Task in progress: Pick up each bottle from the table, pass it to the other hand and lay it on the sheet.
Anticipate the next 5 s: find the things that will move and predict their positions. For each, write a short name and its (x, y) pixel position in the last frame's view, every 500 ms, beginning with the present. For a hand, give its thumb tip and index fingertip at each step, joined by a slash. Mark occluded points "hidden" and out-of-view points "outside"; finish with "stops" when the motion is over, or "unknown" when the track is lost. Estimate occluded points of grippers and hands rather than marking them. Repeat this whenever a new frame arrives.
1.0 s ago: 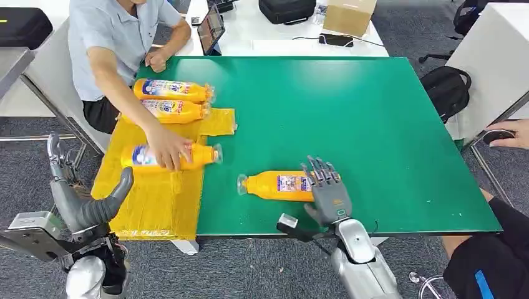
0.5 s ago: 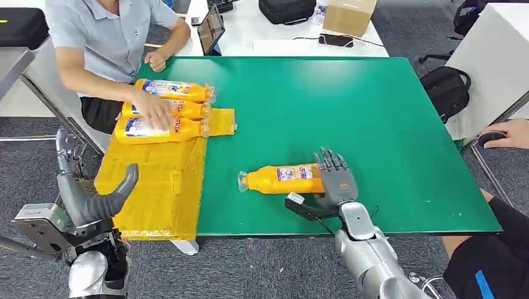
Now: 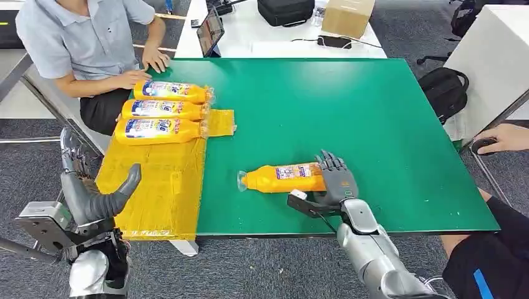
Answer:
orange detergent bottle: (288, 178) (288, 175) (288, 173) (307, 154) (277, 153) (223, 176) (202, 190) (203, 197) (207, 201) (208, 203) (205, 197)
left robot hand: (136, 165)/(65, 129) (140, 164)/(70, 126) (153, 167)/(89, 125) (178, 188)/(131, 142) (204, 208)/(170, 156) (216, 214)/(186, 154) (222, 215)/(193, 149) (229, 217)/(202, 151) (234, 218)/(212, 159) (233, 219)/(217, 178) (228, 212)/(215, 177)
right robot hand: (313, 195)/(322, 151) (313, 193)/(318, 160) (315, 191)/(318, 163) (321, 181)/(332, 153) (291, 187)/(305, 151) (246, 208)/(255, 165) (224, 225)/(228, 179) (222, 230)/(223, 184) (225, 231)/(226, 186) (226, 233)/(233, 179) (224, 234)/(237, 173)
human hand (person in grey shirt) on the right: (145, 69)/(160, 72) (151, 61)/(169, 57) (144, 64)/(157, 61) (141, 62)/(153, 61) stops
human hand (person in black shorts): (479, 151)/(475, 138) (479, 152)/(473, 141) (508, 134)/(493, 138) (520, 149)/(508, 158) (524, 199)/(516, 204) (525, 229)/(522, 243) (523, 232)/(518, 256) (520, 232)/(511, 257) (516, 235)/(505, 258) (512, 238)/(504, 261) (508, 234)/(499, 255)

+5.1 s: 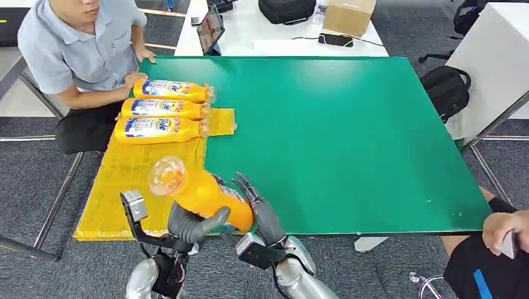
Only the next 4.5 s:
orange detergent bottle: (204, 196) (161, 163) (148, 146) (149, 146) (155, 165) (160, 179) (161, 186) (162, 198) stops
left robot hand: (227, 210)/(215, 176) (185, 177)/(154, 158) (163, 164)/(148, 135) (158, 163)/(156, 126) (163, 180)/(166, 141) (168, 194)/(176, 157) (175, 197)/(187, 160) (186, 197)/(198, 153) (203, 195)/(199, 143) (176, 172)/(127, 126)
right robot hand: (223, 234)/(237, 173) (225, 232)/(222, 173) (224, 233)/(216, 175) (220, 236)/(209, 177) (213, 238)/(196, 179) (207, 239)/(186, 179) (206, 239)/(183, 179) (207, 239)/(184, 178) (206, 243)/(205, 166) (265, 229)/(302, 148)
human hand (person in grey shirt) on the left: (141, 74)/(147, 77) (141, 74)/(148, 77) (141, 74)/(147, 77) (141, 74)/(147, 77) (141, 74)/(147, 77) (141, 74)/(147, 77) (141, 74)/(147, 77) (141, 74)/(147, 77) (141, 73)/(147, 76) (140, 59)/(145, 65)
human hand (person in black shorts): (508, 233)/(498, 254) (505, 232)/(496, 251) (506, 231)/(497, 250) (511, 225)/(500, 245) (517, 220)/(504, 239) (518, 220)/(506, 239) (519, 221)/(509, 242) (525, 223)/(518, 244) outside outside

